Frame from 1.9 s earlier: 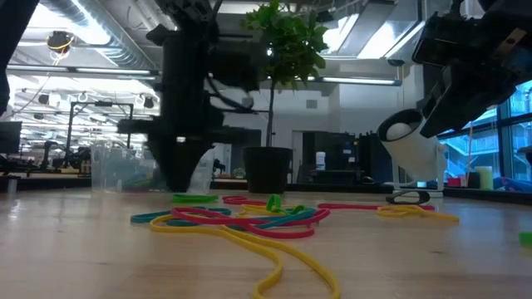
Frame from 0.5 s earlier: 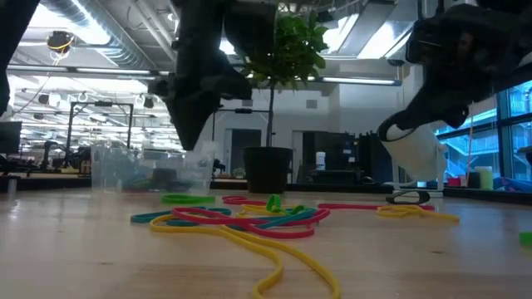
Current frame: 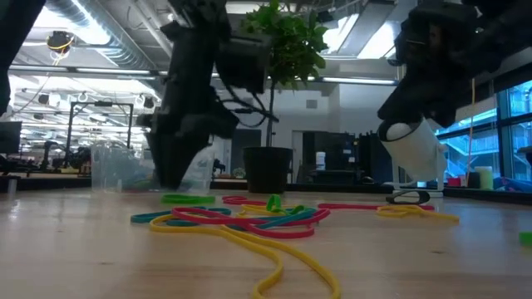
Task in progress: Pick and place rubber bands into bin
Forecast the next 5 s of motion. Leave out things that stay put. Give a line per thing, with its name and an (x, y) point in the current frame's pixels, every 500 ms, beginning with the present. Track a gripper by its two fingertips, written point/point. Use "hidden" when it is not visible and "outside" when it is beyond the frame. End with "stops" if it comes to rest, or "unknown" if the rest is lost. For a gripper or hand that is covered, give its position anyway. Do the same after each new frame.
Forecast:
green rubber band: (189, 199) (189, 199) (189, 151) (167, 136) (152, 165) (151, 177) stops
red rubber band: (374, 207) (374, 207) (374, 207) (374, 207) (374, 207) (374, 207) (374, 207) (374, 207) (373, 205) (325, 174) (218, 121)
robot's left gripper: (163, 184)/(169, 187) (171, 200)/(176, 202) (193, 143)/(193, 143) (162, 120)/(162, 120) (140, 140)/(147, 141) (209, 100)/(216, 97) (222, 104)/(222, 104) (187, 135)/(187, 135) (134, 131)/(134, 131) (42, 126)/(42, 126) (47, 99)/(47, 98)
robot's right gripper: (378, 116)/(378, 117) (374, 110)/(374, 111) (373, 109)/(374, 110) (373, 108)/(373, 109) (373, 108)/(373, 109) (373, 108)/(373, 109) (368, 103)/(368, 104) (358, 158)/(358, 160) (370, 218)/(368, 214) (345, 187)/(345, 187) (206, 60)/(206, 60)

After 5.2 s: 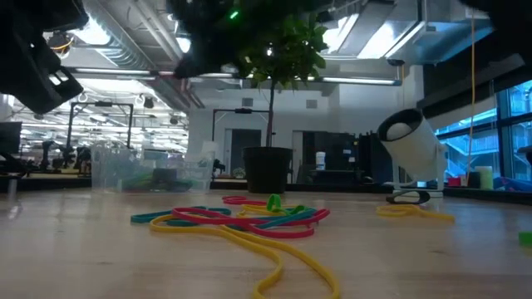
red rubber band: (178, 105) (169, 163) (167, 176) (166, 184) stops
teal rubber band: (180, 216) (180, 216) (180, 216) (180, 216) (178, 215) (176, 214) (200, 158) (223, 101) (187, 112) (147, 155) (134, 162)
robot's left gripper: (46, 101)/(45, 101) (14, 105)/(14, 105) (46, 112)/(46, 112) (140, 125)/(140, 125) (189, 174)/(189, 173) (181, 226)/(181, 227) (238, 121)/(238, 121) (247, 41)/(247, 41) (177, 74)/(177, 74) (133, 134)/(133, 134) (129, 134)/(129, 134)
robot's right gripper: (177, 75)/(177, 75) (167, 135)/(175, 137) (218, 101)/(225, 103) (322, 73)/(322, 74) (461, 77)/(460, 79) (487, 78)/(485, 80) (487, 80)/(486, 81) (487, 80)/(486, 81) (469, 79)/(468, 80) (408, 80)/(407, 82) (369, 77)/(370, 79)

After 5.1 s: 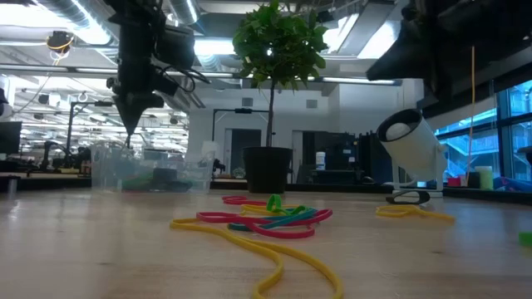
teal rubber band: (133, 162) (136, 170) (139, 179) stops
twisted green rubber band: (282, 206) (282, 206) (282, 206) (282, 206) (282, 206) (282, 206) (282, 206) (282, 206) (284, 207) (255, 143) (206, 120)
robot's left gripper: (131, 132)/(131, 132) (133, 147)/(133, 147) (145, 143)/(148, 143) (228, 66)/(228, 65) (287, 41)/(287, 41) (351, 57)/(351, 57) (313, 111)/(314, 110) (280, 172)/(281, 174) (276, 202)/(275, 204) (270, 125)/(270, 125) (200, 97)/(200, 97)
robot's right gripper: (366, 76)/(367, 78) (364, 77)/(365, 77) (361, 81)/(361, 82) (369, 84)/(369, 85) (424, 90)/(424, 91) (470, 103)/(469, 104) (487, 107)/(487, 108) (487, 107)/(487, 108) (487, 107)/(487, 108) (483, 109)/(482, 110) (475, 114)/(475, 115)

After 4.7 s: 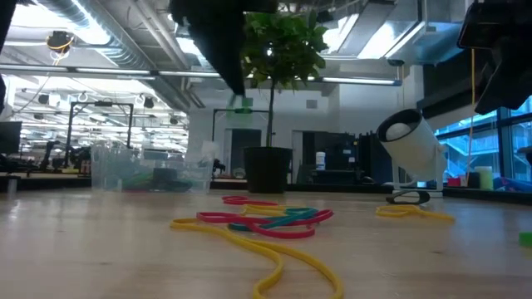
twisted green rubber band: (239, 111) (183, 125) (179, 156) (180, 177) stops
blue rubber band: hidden hidden hidden hidden hidden hidden hidden hidden hidden (284, 78) (216, 96)
robot's left gripper: (240, 94)/(240, 94) (183, 109)/(183, 109) (178, 142)/(179, 142) (175, 146)/(181, 145) (199, 120)/(200, 120) (213, 90)/(213, 90) (209, 79)/(209, 79) (198, 85)/(198, 85) (177, 44)/(177, 44) (145, 36)/(145, 36) (133, 35)/(133, 34)
robot's right gripper: (482, 111)/(482, 112) (462, 112)/(462, 113) (431, 104)/(431, 105) (410, 111)/(411, 112) (424, 126)/(425, 126) (504, 122)/(504, 122) outside outside outside (359, 102)/(359, 102) (202, 73)/(203, 73)

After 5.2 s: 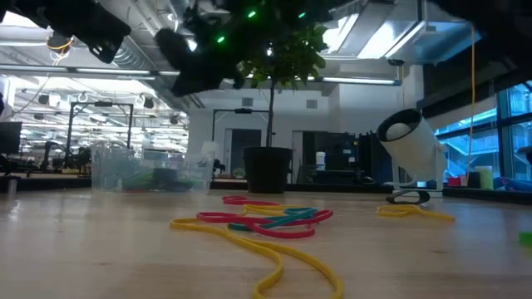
blue rubber band: (170, 108) (158, 166) (151, 175) stops
black rubber band: (408, 198) (408, 198) (408, 198) (408, 198) (408, 198) (413, 198) (318, 131) (264, 135) (220, 157) (177, 179) (177, 179)
robot's left gripper: (129, 31)/(129, 31) (125, 32)/(125, 32) (129, 34)/(129, 34) (133, 37)/(132, 37) (143, 45)/(143, 45) (145, 48)/(145, 48) (147, 51)/(147, 50) (148, 53)/(148, 53) (148, 53)/(148, 53) (149, 56)/(149, 54) (158, 75)/(157, 73)
robot's right gripper: (174, 92)/(176, 92) (168, 119)/(181, 121) (235, 112)/(244, 113) (343, 137)/(353, 140) (386, 193)/(412, 196) (402, 202)/(406, 203) (312, 128)/(312, 128) (206, 114)/(206, 114) (157, 131)/(165, 134) (182, 133)/(198, 138) (255, 138)/(256, 137)

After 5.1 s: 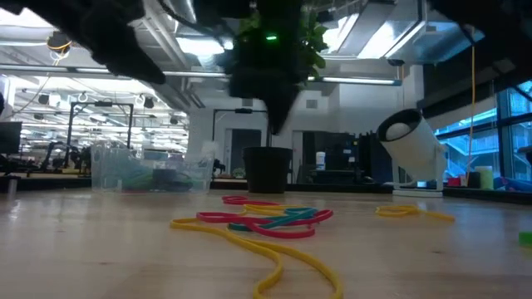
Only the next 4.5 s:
red rubber band: (248, 201) (248, 201) (248, 201) (248, 202) (246, 201) (251, 202) (251, 202) (249, 185) (246, 165) (244, 153)
robot's left gripper: (164, 81)/(164, 78) (214, 99)/(218, 97) (247, 153)/(262, 151) (221, 202)/(237, 203) (230, 187)/(230, 187) (243, 88)/(243, 88) (229, 173)/(239, 172) (219, 208)/(224, 208) (238, 164)/(238, 164) (235, 81)/(235, 81)
robot's right gripper: (275, 136)/(276, 135) (402, 138)/(402, 138) (448, 131)/(448, 131) (448, 125)/(447, 126) (446, 123)/(446, 124) (436, 110)/(436, 111) (425, 100)/(424, 101) (424, 99)/(424, 100) (424, 99)/(424, 100) (424, 108)/(423, 109)

